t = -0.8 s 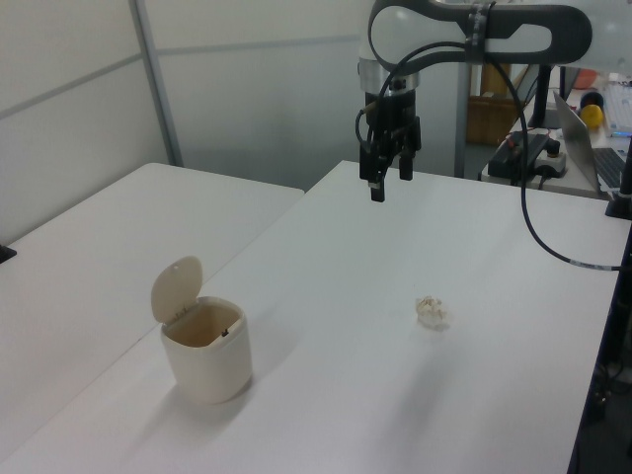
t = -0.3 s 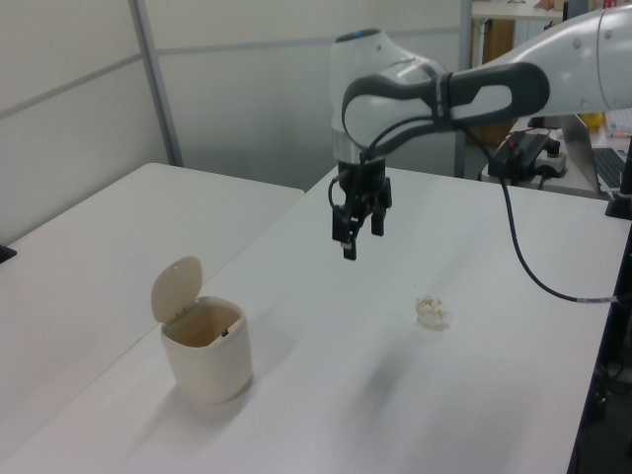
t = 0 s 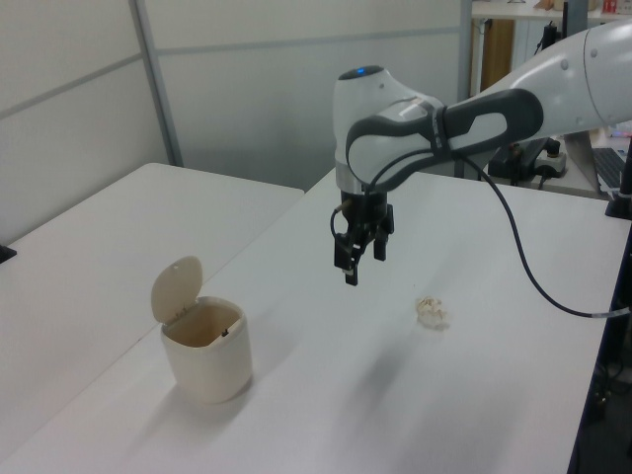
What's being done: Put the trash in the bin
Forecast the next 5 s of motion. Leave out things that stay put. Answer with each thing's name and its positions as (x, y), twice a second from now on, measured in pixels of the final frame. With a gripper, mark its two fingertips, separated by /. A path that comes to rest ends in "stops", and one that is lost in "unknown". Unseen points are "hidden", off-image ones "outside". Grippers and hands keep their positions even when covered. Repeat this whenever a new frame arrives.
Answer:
crumpled white paper: (432, 313) (432, 313) (432, 313) (432, 313) (432, 313) (429, 308) (378, 279) (283, 263) (213, 303) hidden hidden
gripper: (379, 261)/(353, 284) (394, 282)/(365, 304) (421, 281)/(391, 302) (445, 281)/(414, 300) (452, 296)/(421, 316) (445, 308)/(424, 325) (392, 279)/(382, 285) (282, 268)/(270, 271) (208, 314)/(196, 317) (227, 300)/(189, 310) (322, 246)/(285, 270)

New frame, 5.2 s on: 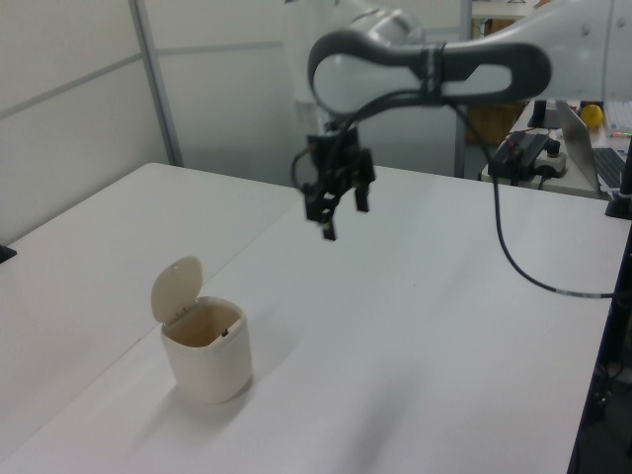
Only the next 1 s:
gripper: (366, 209)/(336, 235) (412, 168)/(390, 190) (418, 169)/(395, 191)

